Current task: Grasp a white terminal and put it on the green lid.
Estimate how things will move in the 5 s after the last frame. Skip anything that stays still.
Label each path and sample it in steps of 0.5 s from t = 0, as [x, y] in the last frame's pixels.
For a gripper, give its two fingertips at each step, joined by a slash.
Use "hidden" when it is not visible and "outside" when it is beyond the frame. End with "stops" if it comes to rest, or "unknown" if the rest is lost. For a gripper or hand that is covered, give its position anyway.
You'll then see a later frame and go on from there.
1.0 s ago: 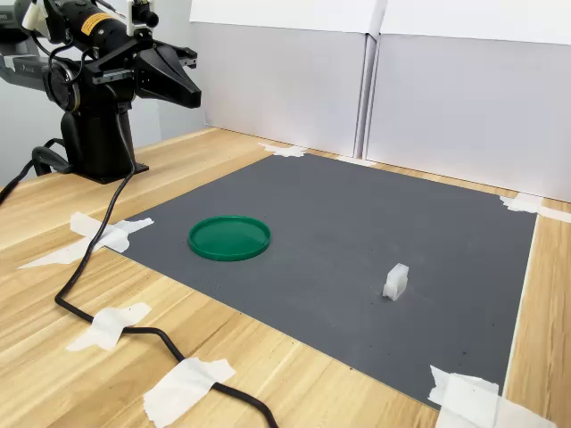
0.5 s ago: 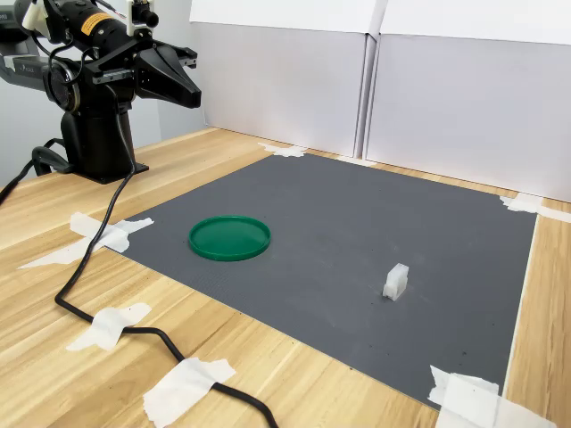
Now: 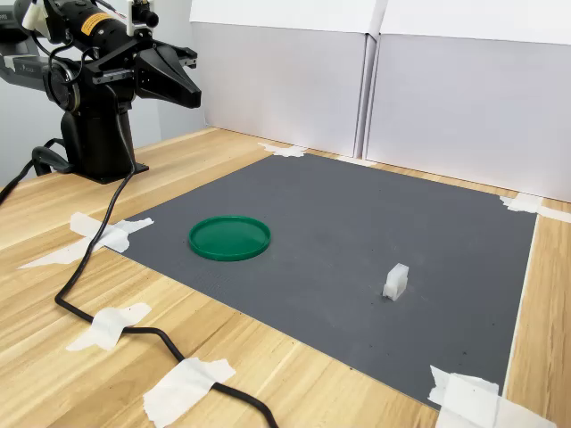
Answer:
black robot gripper: [195, 101]/[200, 98] [195, 101]/[200, 98] [195, 98]/[200, 96] [194, 86]/[199, 83] [204, 64]/[209, 62] [228, 29]/[235, 28] [285, 100]/[290, 96] [341, 170]/[345, 164] [397, 240]/[401, 232] [394, 272]/[401, 254] [391, 304]/[401, 276]

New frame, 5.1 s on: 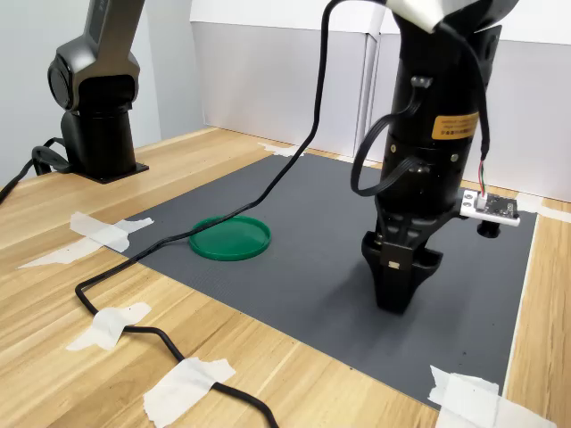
white terminal block: hidden hidden hidden [265, 173] [233, 197] [230, 211] [230, 225] stops
black robot gripper: [390, 310]/[401, 281] [390, 301]/[397, 283] [340, 255]/[349, 242] [256, 185]/[271, 172] [223, 209]/[241, 197] [220, 221]/[240, 207] [222, 231]/[242, 212] [214, 177]/[228, 164] [206, 124]/[215, 117] [199, 86]/[203, 83] [192, 110]/[196, 107]

